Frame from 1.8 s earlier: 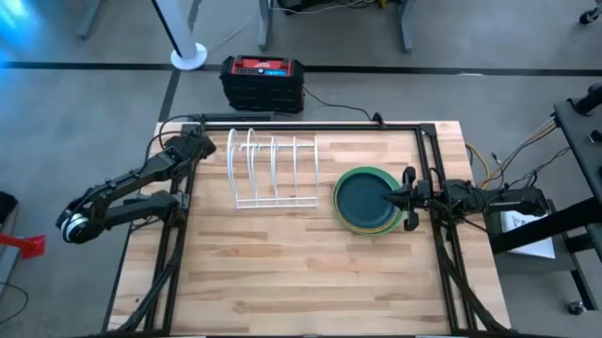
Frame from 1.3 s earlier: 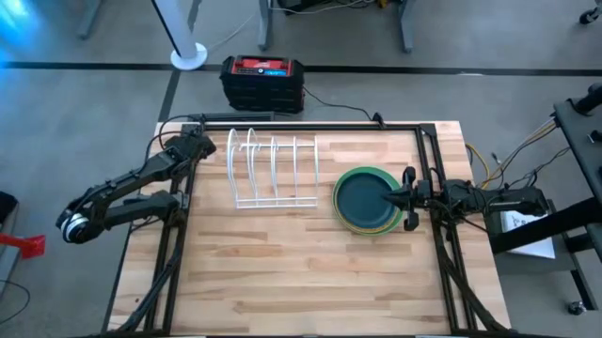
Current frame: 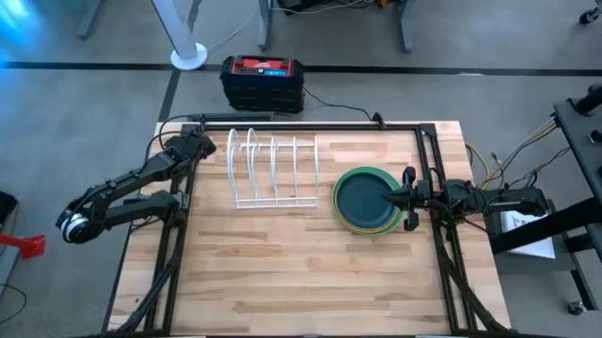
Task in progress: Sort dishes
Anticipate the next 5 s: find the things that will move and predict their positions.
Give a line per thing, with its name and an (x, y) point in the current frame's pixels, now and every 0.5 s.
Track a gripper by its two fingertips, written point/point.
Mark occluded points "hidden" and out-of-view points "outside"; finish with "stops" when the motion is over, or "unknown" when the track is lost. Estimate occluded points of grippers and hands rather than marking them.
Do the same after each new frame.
robot's left gripper: (193, 152)/(193, 152) (193, 152)/(193, 152) (193, 152)/(193, 152) (193, 152)/(193, 152) (195, 148)/(195, 148) (185, 144)/(185, 144) (226, 129)/(226, 129) (256, 139)/(256, 139) (300, 147)/(300, 147) (334, 178)/(334, 178) (352, 206)/(352, 206)
robot's right gripper: (380, 195)/(380, 195) (380, 195)/(380, 195) (380, 195)/(380, 195) (380, 195)/(380, 195) (381, 195)/(381, 195) (380, 195)/(380, 195) (381, 191)/(381, 191) (381, 190)/(381, 190) (387, 181)/(387, 181) (396, 173)/(396, 173) (395, 174)/(395, 174)

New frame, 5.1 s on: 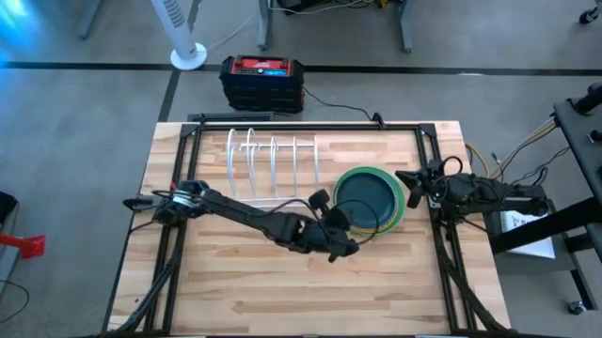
robot's left gripper: (352, 210)/(352, 210) (351, 213)/(351, 213) (344, 202)/(344, 202) (341, 201)/(342, 201) stops

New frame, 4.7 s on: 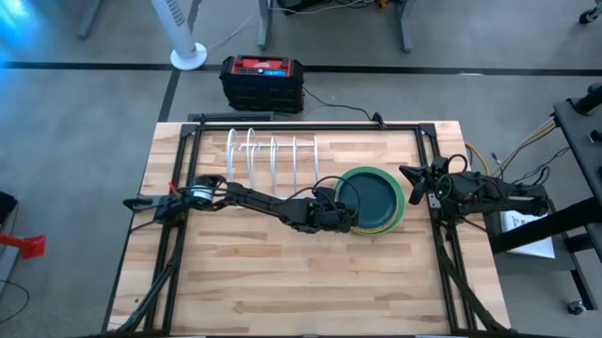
dark teal plate: (367, 200) (368, 200) (371, 203) (374, 205) (374, 204) (360, 186) (346, 169) (337, 149) (328, 128) (318, 116) (323, 117)
robot's left gripper: (338, 204)/(344, 205) (338, 205)/(343, 206) (340, 205)/(343, 206) (343, 203)/(343, 203) (344, 193)/(345, 193) (334, 176)/(334, 176) (322, 153)/(322, 153) (315, 133)/(315, 133) (305, 113)/(305, 113) (300, 102)/(300, 103) (301, 107)/(301, 107)

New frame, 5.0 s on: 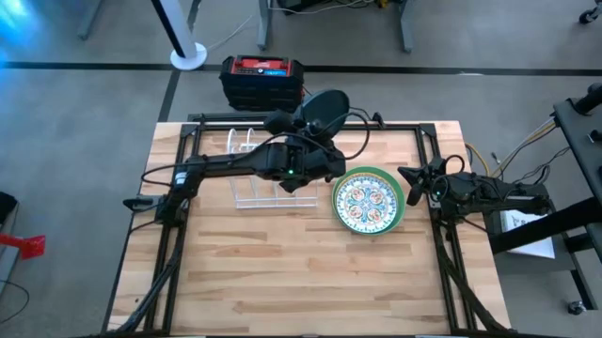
dark teal plate: (323, 117) (343, 165) (333, 217) (334, 228) (336, 236) (341, 234) (346, 230) (348, 224) (350, 219) (341, 207) (332, 195)
robot's left gripper: (301, 107)/(301, 107) (314, 147)/(315, 147) (305, 195)/(305, 195) (306, 211)/(306, 211) (310, 213)/(310, 213) (314, 213)/(314, 213) (324, 213)/(325, 214) (321, 219)/(334, 229) (330, 215)/(339, 222) (329, 210)/(331, 211) (317, 193)/(319, 194)
robot's right gripper: (398, 169)/(398, 169) (398, 169)/(398, 169) (395, 174)/(395, 174) (389, 206)/(389, 206) (376, 218)/(372, 209) (364, 222)/(360, 209) (358, 213)/(357, 212) (359, 206)/(359, 206) (360, 204)/(360, 203) (361, 190)/(361, 182) (374, 185)/(376, 177)

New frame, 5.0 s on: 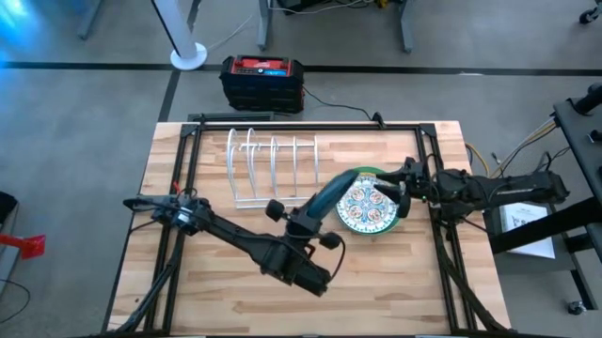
dark teal plate: (332, 195) (324, 158) (316, 144) (312, 144) (310, 152) (308, 162) (308, 172) stops
robot's left gripper: (317, 193)/(319, 194) (311, 155)/(312, 155) (306, 139)/(307, 140) (302, 143)/(304, 143) (299, 149)/(302, 149) (299, 155)/(302, 156) (299, 155)/(306, 157) (299, 154)/(309, 157) (303, 151)/(313, 156) (306, 188)/(315, 196) (296, 207)/(305, 215)
robot's right gripper: (374, 185)/(376, 177) (374, 189)/(376, 181) (374, 190)/(376, 182) (372, 192)/(374, 184) (369, 194)/(371, 186) (368, 194)/(371, 187) (368, 195)/(371, 186) (368, 195)/(371, 186) (367, 197)/(370, 189) (350, 200)/(352, 192) (357, 205)/(359, 197)

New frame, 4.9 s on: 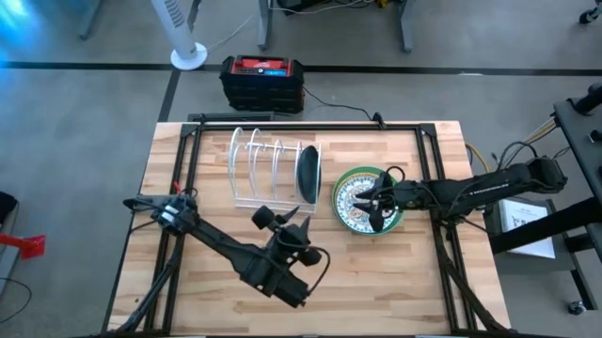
robot's left gripper: (299, 206)/(308, 214) (282, 206)/(292, 212) (271, 186)/(280, 191) (244, 156)/(254, 161) (252, 154)/(261, 160) (316, 200)/(319, 211) (337, 207)/(340, 217) (343, 212)/(345, 221) stops
robot's right gripper: (353, 205)/(355, 197) (367, 202)/(371, 195) (374, 192)/(380, 186) (380, 184)/(387, 179) (374, 187)/(381, 182) (379, 188)/(385, 183) stops

